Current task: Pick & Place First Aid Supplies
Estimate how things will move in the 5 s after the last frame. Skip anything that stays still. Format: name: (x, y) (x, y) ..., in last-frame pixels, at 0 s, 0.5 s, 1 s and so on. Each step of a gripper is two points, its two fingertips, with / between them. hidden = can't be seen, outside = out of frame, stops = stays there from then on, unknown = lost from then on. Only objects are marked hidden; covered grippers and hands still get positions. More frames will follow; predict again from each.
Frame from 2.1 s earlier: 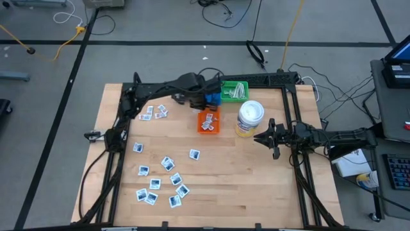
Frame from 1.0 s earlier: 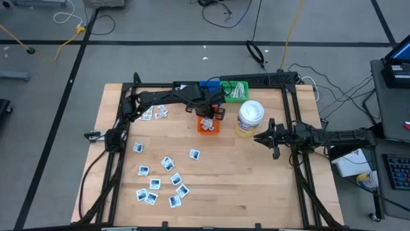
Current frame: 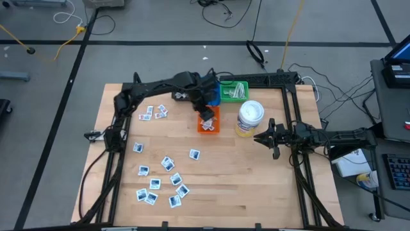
small white packet: (160, 115) (160, 115) hidden (160, 115) (160, 115) (160, 115) hidden hidden hidden (178, 114) hidden
robot's left gripper: (205, 114)/(209, 119) (183, 108)/(186, 115) (166, 109)/(169, 117) (156, 110)/(158, 117) (157, 112)/(159, 120) (159, 114)/(161, 121) (159, 118)/(160, 121) (156, 117)/(156, 117) (155, 118)/(155, 119) (173, 119)/(173, 119) (192, 114)/(192, 114)

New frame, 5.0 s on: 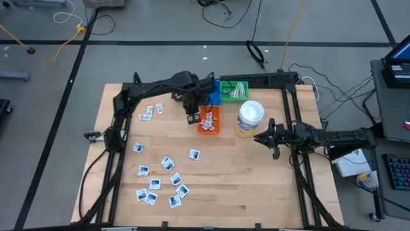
robot's left gripper: (192, 114)/(193, 114) (203, 120)/(203, 120) (206, 118)/(207, 122) (200, 111)/(207, 116) (197, 108)/(205, 109) (186, 99)/(194, 100) (161, 99)/(172, 99) (152, 105)/(163, 104) (154, 110)/(164, 109) (157, 110)/(164, 109) (160, 115)/(161, 114)

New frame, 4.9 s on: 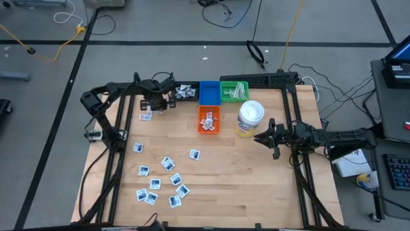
small white packet: (160, 109) hidden hidden hidden hidden hidden (205, 119) stops
robot's left gripper: (160, 115)/(162, 114) (160, 113)/(160, 113) (161, 115)/(161, 115) (175, 110)/(175, 110) (195, 108)/(196, 108) (203, 110)/(203, 110) (207, 120)/(207, 120) (205, 119)/(211, 120) (201, 108)/(210, 109) (183, 106)/(192, 108) (159, 107)/(168, 109)

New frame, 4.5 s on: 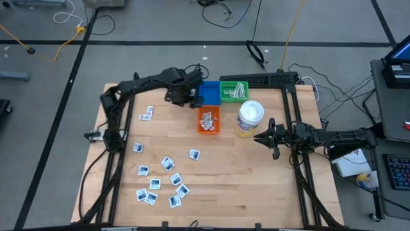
small white packet: (150, 110) (150, 110) (150, 110) (150, 111) (150, 111) (151, 112) (154, 109) (161, 106) (176, 109) (197, 111) (206, 115)
robot's left gripper: (183, 106)/(192, 108) (159, 107)/(168, 109) (142, 111)/(151, 111) (144, 107)/(153, 108) (147, 111)/(156, 112) (152, 112)/(153, 112) (154, 108)/(154, 108) (160, 105)/(160, 105) (177, 110)/(177, 110) (201, 111)/(201, 111) (206, 116)/(206, 116)

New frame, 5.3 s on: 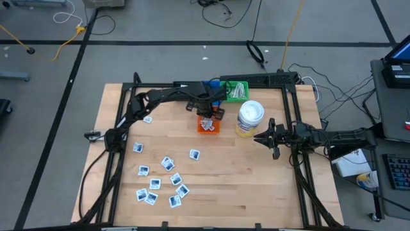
robot's left gripper: (207, 117)/(207, 117) (202, 114)/(211, 116) (196, 107)/(205, 109) (181, 110)/(190, 112) (151, 113)/(160, 112) (139, 118)/(148, 115) (142, 120)/(150, 117) (145, 119)/(151, 118) (150, 119)/(150, 119) (153, 114)/(153, 114) (154, 110)/(154, 110)

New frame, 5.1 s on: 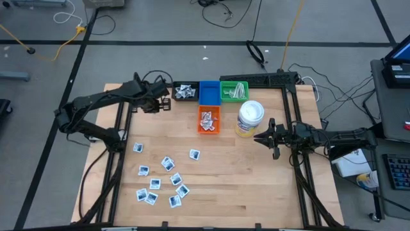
robot's left gripper: (156, 110)/(156, 110) (181, 110)/(181, 110) (207, 113)/(207, 113) (211, 119)/(211, 119) (211, 120)/(215, 121) (210, 118)/(216, 124) (204, 120)/(206, 129) (196, 137)/(195, 146) (192, 152)/(190, 161) (194, 151)/(191, 158) (190, 150)/(189, 150)

